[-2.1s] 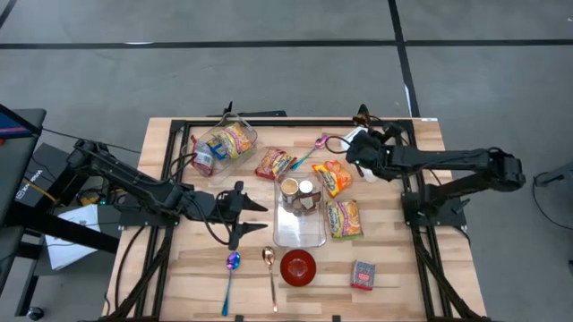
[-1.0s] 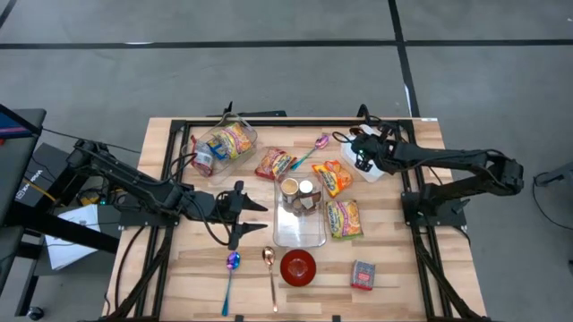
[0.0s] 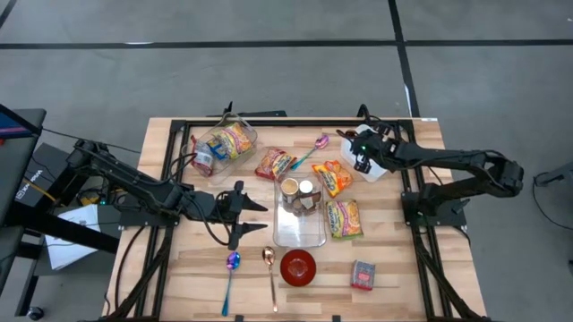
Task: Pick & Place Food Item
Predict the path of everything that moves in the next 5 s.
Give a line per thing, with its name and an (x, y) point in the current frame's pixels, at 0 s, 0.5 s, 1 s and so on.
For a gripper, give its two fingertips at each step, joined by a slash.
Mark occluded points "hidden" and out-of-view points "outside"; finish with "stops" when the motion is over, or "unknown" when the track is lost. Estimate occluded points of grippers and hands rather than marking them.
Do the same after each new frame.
robot's left gripper: (268, 211)/(267, 226) (268, 211)/(267, 226) (268, 211)/(267, 226) (268, 211)/(267, 226) (268, 211)/(267, 226) (268, 211)/(267, 226) (268, 210)/(267, 225) (272, 191)/(272, 206) (274, 181)/(275, 196) stops
robot's right gripper: (364, 141)/(364, 141) (366, 142)/(366, 142) (366, 144)/(366, 144) (365, 145)/(366, 143) (364, 145)/(365, 142) (361, 141)/(363, 138) (351, 146)/(352, 143) (345, 166)/(347, 163) (347, 192)/(348, 188) (344, 224)/(344, 220) (344, 237)/(343, 225)

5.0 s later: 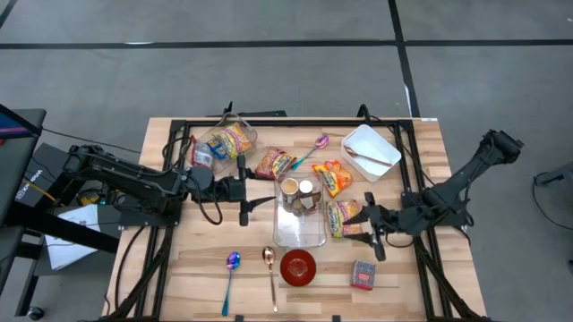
robot's left gripper: (276, 180)/(277, 196) (276, 180)/(277, 196) (276, 180)/(277, 195) (273, 192)/(272, 207) (251, 224)/(246, 239) (231, 244)/(230, 257) (215, 247)/(221, 255) (219, 269)/(227, 276) (226, 275)/(233, 282) (229, 275)/(233, 279) (233, 274)/(236, 278)
robot's right gripper: (344, 237)/(343, 225) (359, 254)/(357, 244) (360, 259)/(359, 251) (360, 256)/(360, 248) (361, 257)/(361, 249) (363, 256)/(362, 248) (364, 254)/(363, 245) (365, 253)/(364, 244) stops

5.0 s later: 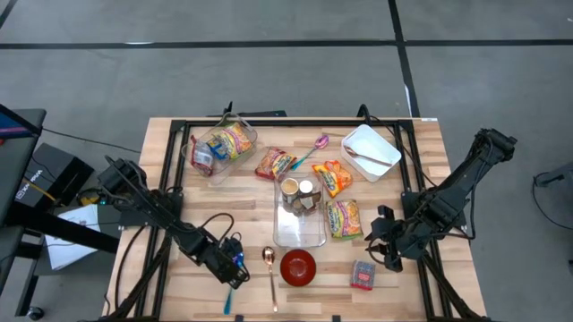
iridescent blue spoon: (233, 281) (236, 279) (239, 271) (244, 256) (260, 236) (275, 215) (282, 216) (286, 223) (290, 229) stops
robot's left gripper: (233, 274)/(236, 278) (237, 272)/(239, 274) (242, 268)/(242, 268) (245, 261)/(245, 261) (261, 252)/(261, 252) (280, 216)/(280, 216) (291, 219)/(291, 220) (295, 229)/(295, 229) stops
robot's right gripper: (366, 249)/(366, 240) (366, 249)/(366, 240) (366, 249)/(366, 240) (363, 245)/(362, 236) (351, 222)/(351, 212) (344, 213)/(346, 203) (332, 220)/(333, 205) (313, 224)/(312, 209) (306, 234)/(305, 219) (294, 239)/(292, 224) (292, 237)/(290, 224)

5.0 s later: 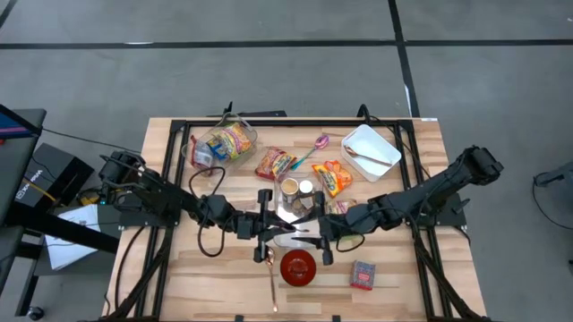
iridescent blue spoon: (290, 229) (291, 230) (293, 230) (296, 229) (308, 226) (332, 204) (347, 173) (357, 164) (359, 156) (362, 148) (364, 147)
robot's left gripper: (295, 231)/(295, 231) (295, 230)/(295, 231) (296, 230)/(296, 231) (299, 216)/(299, 228) (297, 205)/(296, 226) (273, 201)/(272, 220) (269, 197)/(268, 216) (269, 197)/(269, 216) (269, 197)/(268, 216) stops
robot's right gripper: (292, 237)/(290, 224) (294, 231)/(294, 228) (296, 231)/(296, 231) (297, 231)/(297, 231) (308, 226)/(308, 226) (337, 203)/(337, 203) (354, 170)/(354, 170) (366, 159)/(366, 159) (371, 152)/(371, 152) (372, 149)/(372, 149) (372, 147)/(372, 147)

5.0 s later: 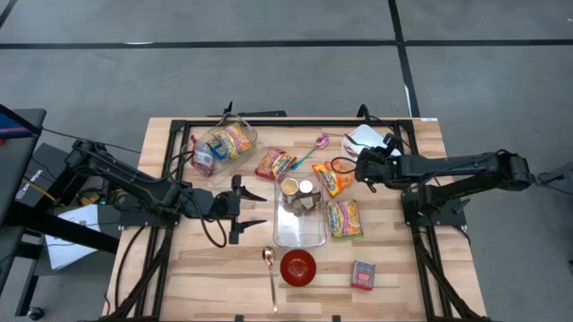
iridescent blue spoon: (364, 147) (367, 144) (369, 143) (372, 142) (370, 142) (374, 142) (376, 143) (374, 146) (373, 149) stops

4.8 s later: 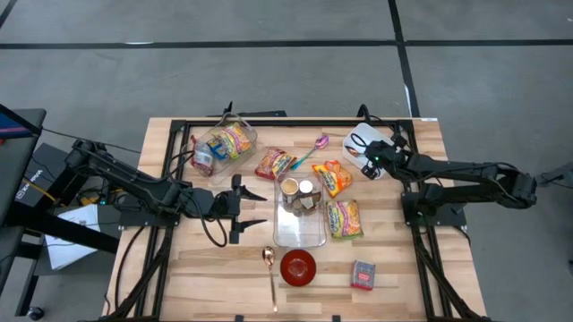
robot's right gripper: (375, 149)/(377, 147) (373, 152)/(374, 151) (374, 153)/(374, 153) (373, 153)/(373, 153) (377, 156)/(377, 156) (378, 163)/(378, 163) (380, 168)/(380, 168) (380, 167)/(380, 167) (382, 159)/(382, 159) (352, 165)/(352, 165) (346, 207)/(346, 207)

